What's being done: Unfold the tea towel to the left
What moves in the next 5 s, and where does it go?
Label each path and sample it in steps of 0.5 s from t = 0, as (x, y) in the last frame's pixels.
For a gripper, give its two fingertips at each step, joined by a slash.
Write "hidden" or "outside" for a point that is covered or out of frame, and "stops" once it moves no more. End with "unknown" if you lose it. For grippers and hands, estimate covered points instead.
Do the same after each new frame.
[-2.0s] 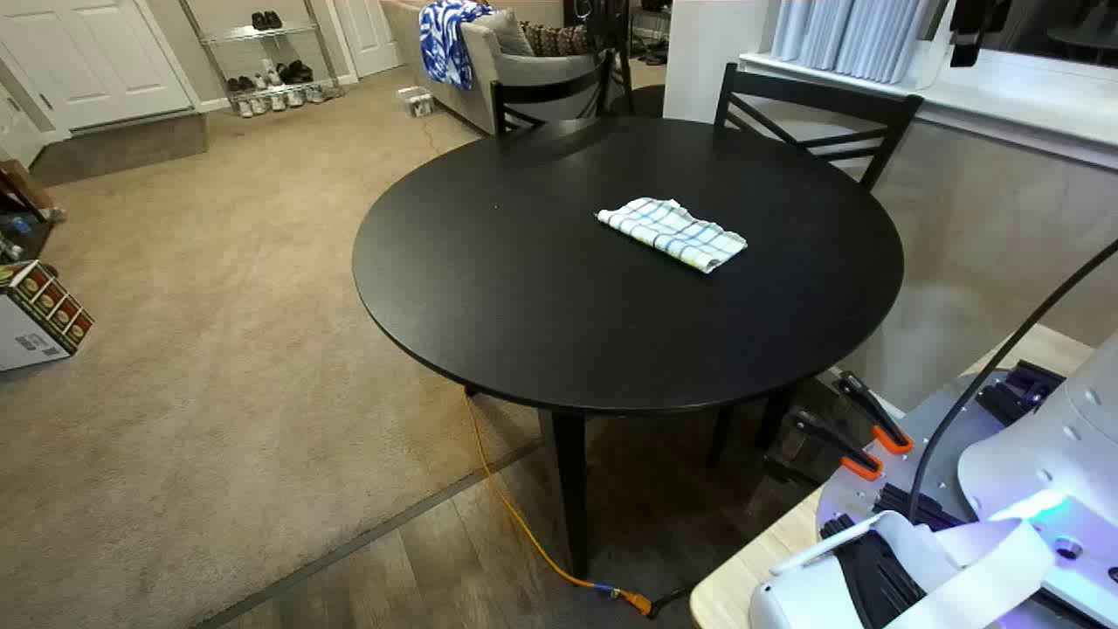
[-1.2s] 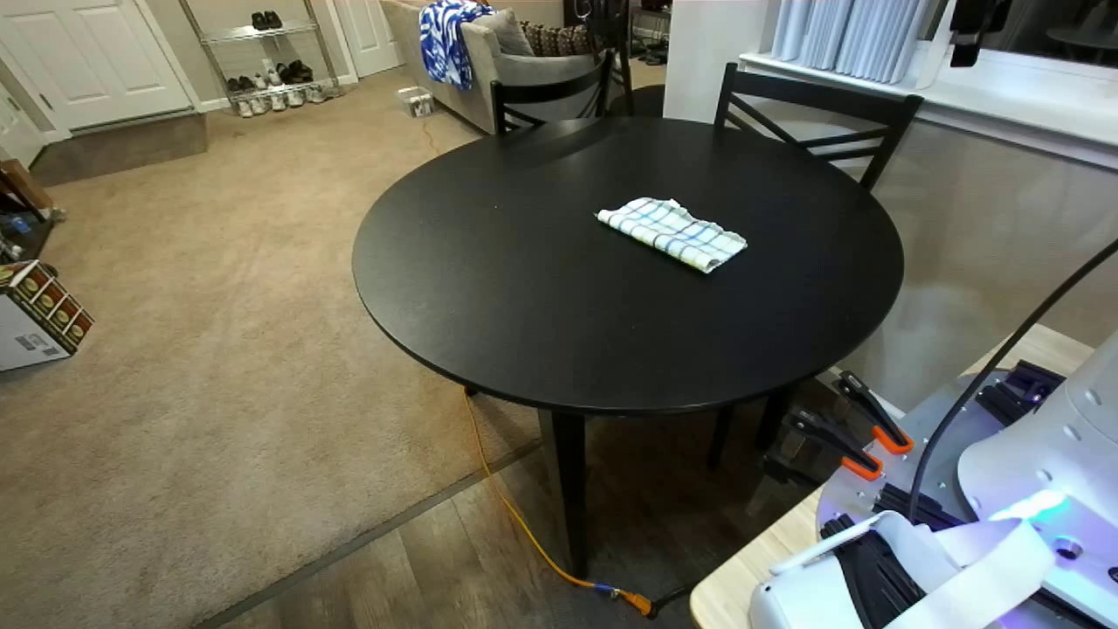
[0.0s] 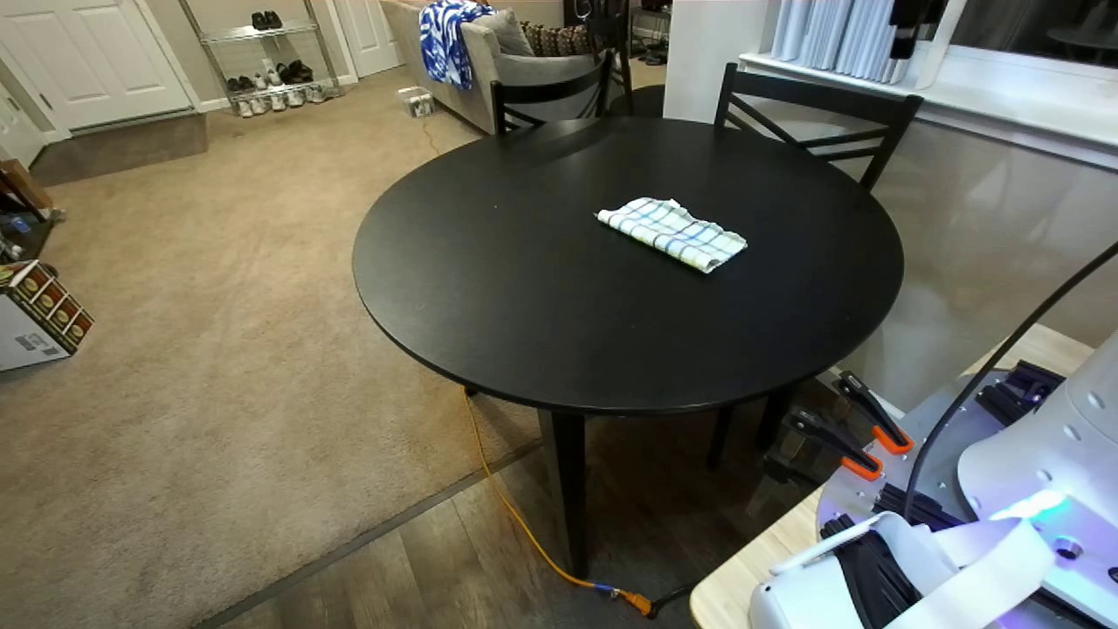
gripper: (928, 23)/(902, 56) (856, 33)/(829, 62) (790, 61)/(761, 81) (740, 90)/(711, 106) (721, 126)/(693, 138) (701, 156)/(675, 163) (687, 169)/(663, 175) (682, 171)/(658, 177) (683, 174)/(659, 181) (688, 183)/(664, 188) (692, 195)/(668, 198)

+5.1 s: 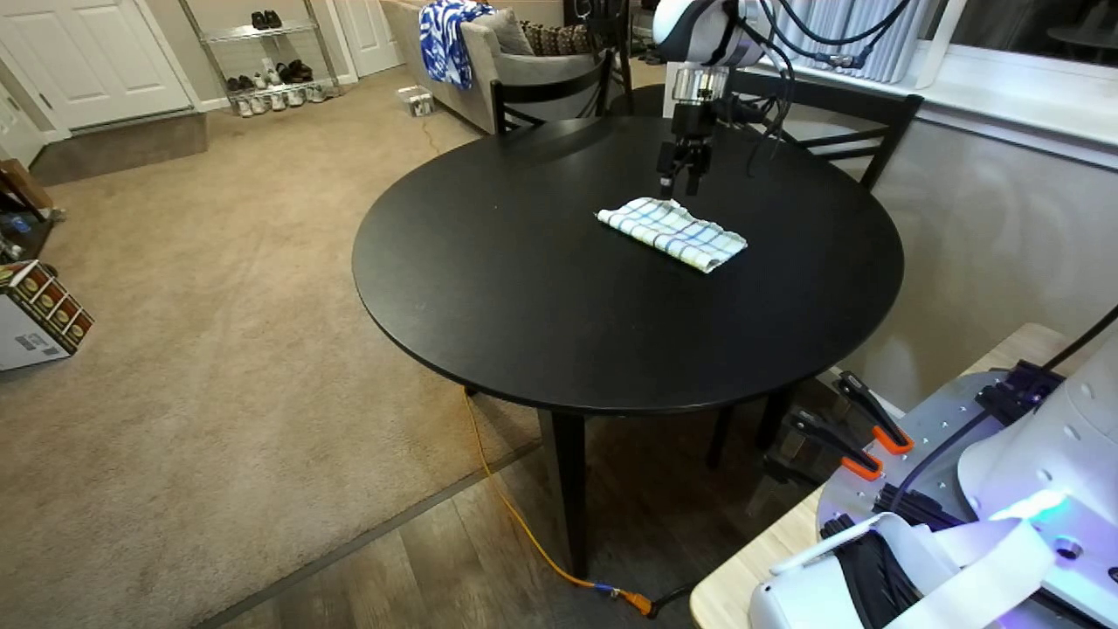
white checkered tea towel: (673, 234) (673, 234) (673, 234) (673, 234) (673, 234) (673, 232) (673, 231) (672, 230) (663, 225) (656, 214) (653, 212)
gripper: (691, 196)/(667, 199) (680, 210)/(657, 210) (676, 207)/(652, 207) (675, 205)/(650, 204) (677, 207)/(650, 205) (670, 212)/(652, 210) (663, 214)/(658, 213) (660, 213)/(659, 213) (647, 199)/(647, 199) (642, 180)/(641, 180) (640, 170)/(639, 170)

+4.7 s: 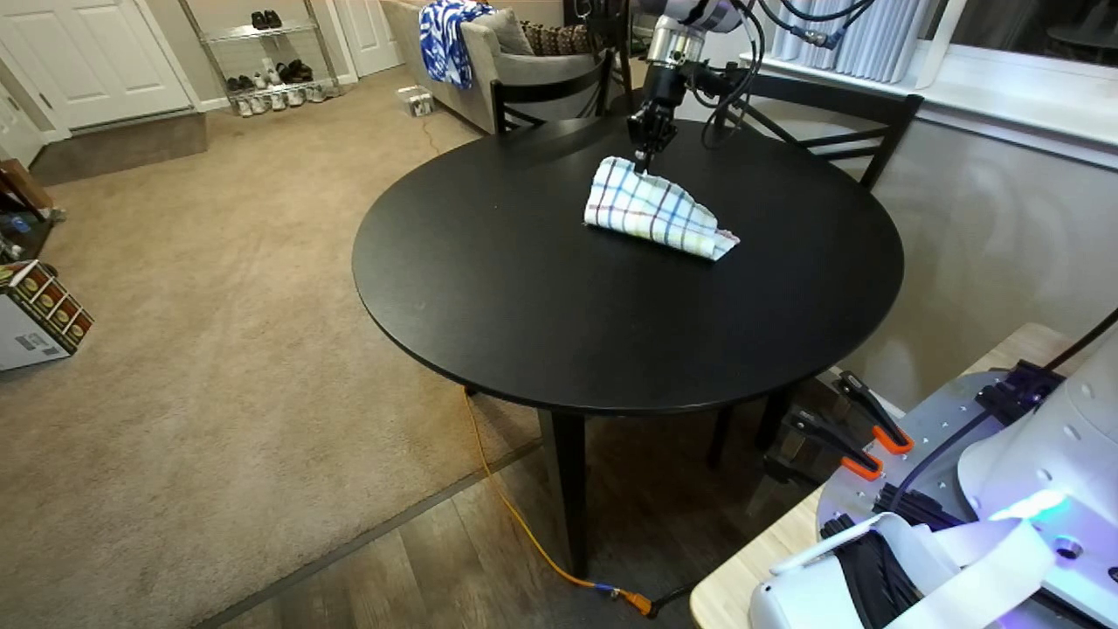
white checkered tea towel: (653, 210) (653, 214) (653, 218) (644, 214) (639, 209) (646, 212) (654, 219) (656, 225) (658, 231) (653, 242) (644, 255)
gripper: (641, 174)/(641, 174) (639, 171)/(639, 171) (637, 193)/(636, 193) (612, 191)/(612, 191) (619, 171)/(618, 171) (635, 183)/(634, 183) (647, 189)/(647, 189) (634, 218)/(634, 218) (622, 239)/(621, 239) (593, 253)/(592, 254) (585, 252)/(583, 254)

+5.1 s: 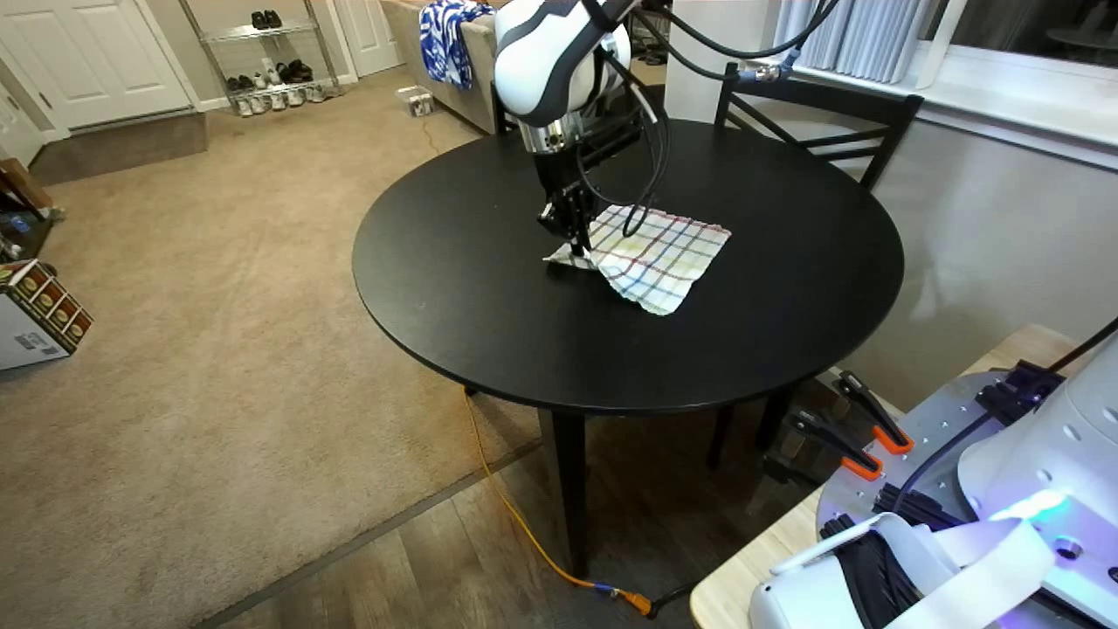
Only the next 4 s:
gripper: (586, 250)/(580, 254) (591, 231)/(570, 246) (594, 196)/(559, 215) (607, 182)/(572, 199) (612, 170)/(577, 185) (611, 159)/(575, 174) (607, 150)/(572, 166) (607, 126)/(572, 142) (612, 116)/(577, 134)

